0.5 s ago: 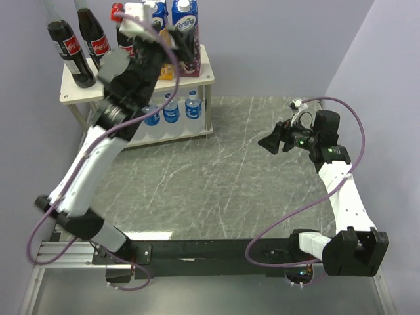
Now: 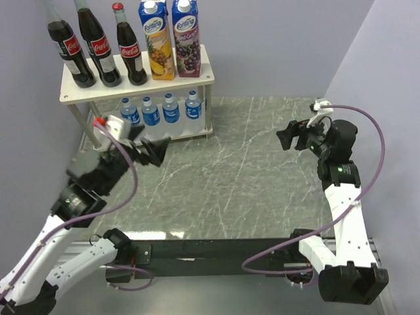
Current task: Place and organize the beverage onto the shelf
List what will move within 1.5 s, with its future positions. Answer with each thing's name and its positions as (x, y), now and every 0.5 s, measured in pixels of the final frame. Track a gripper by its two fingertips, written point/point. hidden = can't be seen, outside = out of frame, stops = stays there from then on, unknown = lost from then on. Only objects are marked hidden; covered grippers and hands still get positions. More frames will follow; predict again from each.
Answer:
robot's left gripper: (145, 126)/(170, 137) (138, 161)/(161, 168) (132, 162)/(156, 169) (132, 162)/(156, 169)
robot's right gripper: (278, 132)/(298, 127) (302, 139)/(327, 144) (308, 141)/(333, 149) (310, 140)/(335, 148)

